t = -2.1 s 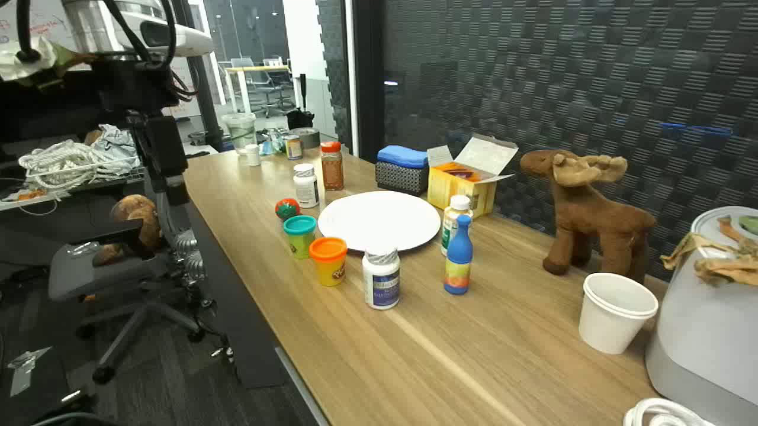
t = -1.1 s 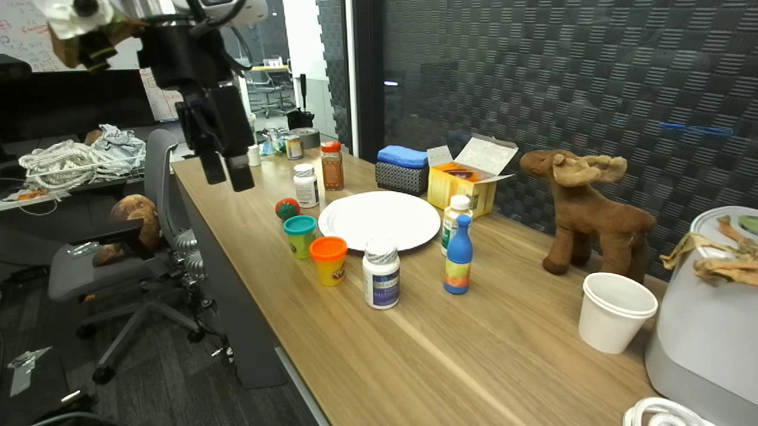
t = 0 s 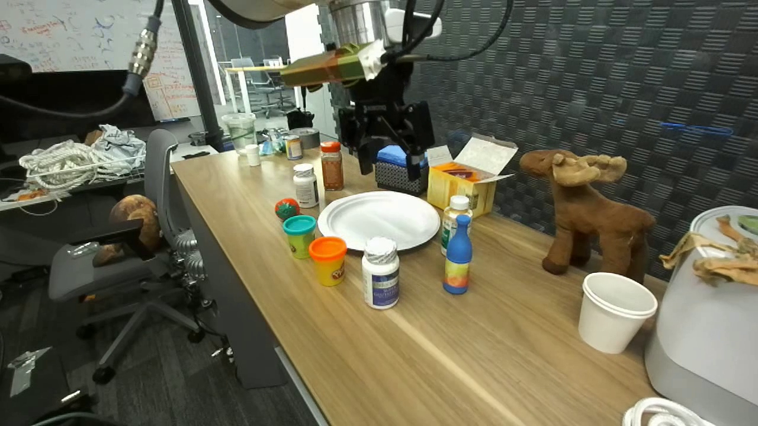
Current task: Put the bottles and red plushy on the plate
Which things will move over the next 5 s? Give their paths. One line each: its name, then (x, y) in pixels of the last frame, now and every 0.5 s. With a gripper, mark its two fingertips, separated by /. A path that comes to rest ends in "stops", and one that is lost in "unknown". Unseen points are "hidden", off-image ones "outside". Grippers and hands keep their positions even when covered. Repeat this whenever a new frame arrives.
white bottle with green label: (456, 226) (456, 226) (456, 226) (455, 226) (450, 224) (434, 207) (415, 175) (393, 167) (385, 176) (387, 182) (385, 175)
white paper plate: (379, 221) (379, 221) (379, 221) (379, 221) (377, 221) (371, 218) (365, 217) (365, 217) (367, 207) (370, 198) (374, 205)
gripper: (414, 180)/(370, 175) (457, 187)/(408, 180) (463, 202)/(416, 189) (474, 211)/(438, 200) (459, 210)/(443, 205) (436, 193)/(422, 190) (413, 146)/(400, 148) (395, 147)/(383, 148) (388, 157)/(376, 156) stops

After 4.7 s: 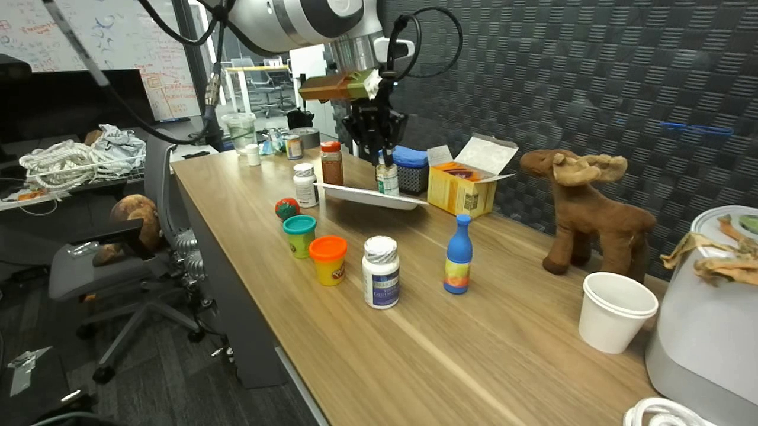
white paper plate: (371, 198) (376, 212) stops
blue toy bottle: (458, 258) (458, 258) (458, 258) (458, 258) (458, 258) (458, 258) (458, 258) (458, 258) (456, 248) (453, 231) (428, 186)
gripper: (389, 165)/(378, 165) (386, 155)/(375, 155) (388, 164)/(377, 164) (396, 173)/(373, 170) (412, 147)/(374, 144) (426, 185)/(386, 173) (472, 212)/(424, 194) (475, 231)/(432, 212) (475, 233)/(454, 224) (468, 223)/(458, 219) (436, 153)/(427, 153)

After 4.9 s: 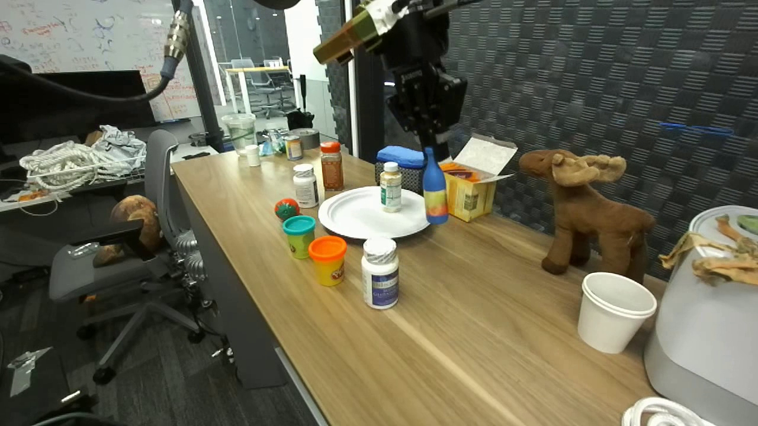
blue toy bottle: (435, 188) (388, 175) (387, 185) (395, 190) (400, 191) stops
gripper: (444, 160)/(435, 160) (394, 149)/(386, 149) (395, 164)/(387, 163) (404, 168)/(396, 167) (410, 170)/(402, 169) (412, 172)/(404, 171) (423, 170)/(396, 168) (432, 148)/(393, 147) (410, 116)/(376, 119) (357, 161)/(339, 153) (367, 216)/(352, 191)

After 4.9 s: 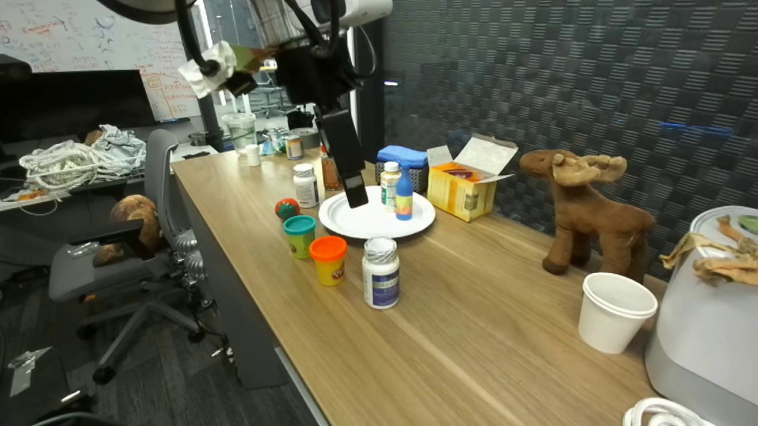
white bottle with navy label: (381, 273) (381, 273) (381, 273) (380, 271) (378, 254) (379, 210) (371, 168) (372, 186) (378, 197) (383, 207) (390, 209)
gripper: (360, 202)/(347, 182) (377, 244)/(358, 210) (374, 267)/(351, 230) (387, 264)/(360, 235) (380, 251)/(365, 240) (382, 181)/(366, 179) (376, 154)/(358, 152) (379, 176)/(361, 172) (384, 185)/(366, 182) (390, 198)/(371, 194) (397, 199)/(373, 194)

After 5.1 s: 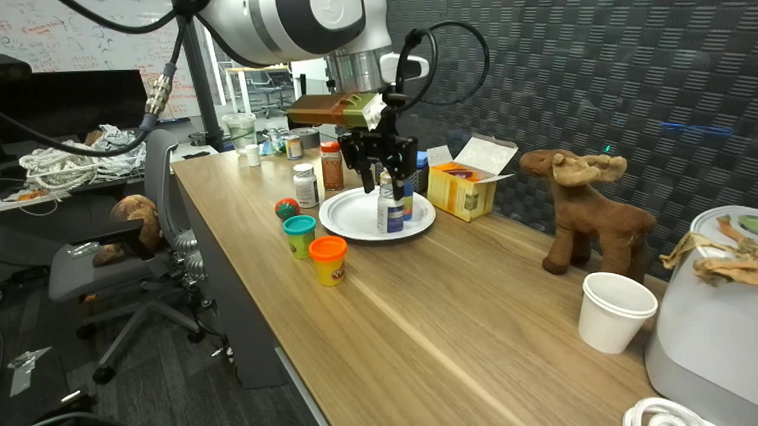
yellow tub with orange lid: (329, 260) (329, 260) (329, 260) (329, 260) (329, 260) (329, 260) (329, 260) (324, 260) (323, 228) (329, 212) (336, 205)
gripper: (399, 198)/(371, 192) (392, 158)/(354, 155) (336, 165)/(307, 159) (307, 206)/(286, 187) (322, 237)/(300, 209) (325, 263)/(303, 232) (340, 267)/(317, 237) (340, 266)/(326, 249) (336, 235)/(322, 225) (332, 170)/(316, 169) (344, 172)/(326, 170)

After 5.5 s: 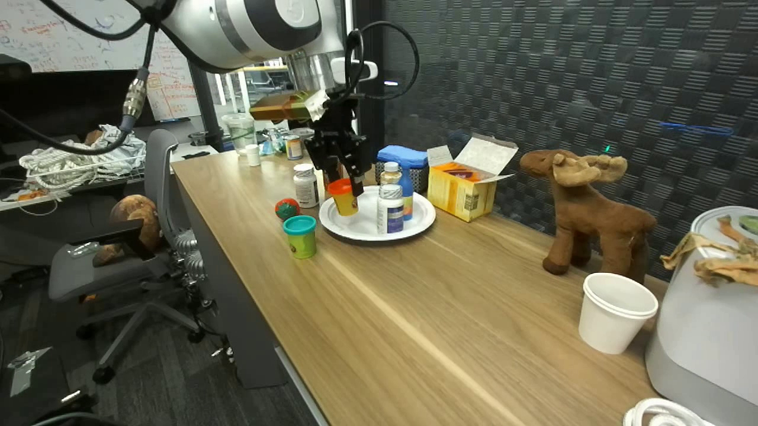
yellow tub with orange lid: (343, 196) (347, 205) (348, 211) stops
green tub with teal lid: (301, 237) (301, 237) (301, 237) (301, 237) (301, 237) (301, 237) (301, 237) (301, 237) (302, 235) (304, 218) (307, 192)
gripper: (358, 194)/(339, 192) (362, 202)/(342, 199) (363, 208)/(342, 205) (366, 208)/(337, 204) (348, 178)/(313, 177) (293, 184)/(266, 179) (298, 204)/(273, 196) (302, 230)/(276, 216) (305, 240)/(283, 228) (310, 224)/(294, 218) (318, 171)/(301, 169)

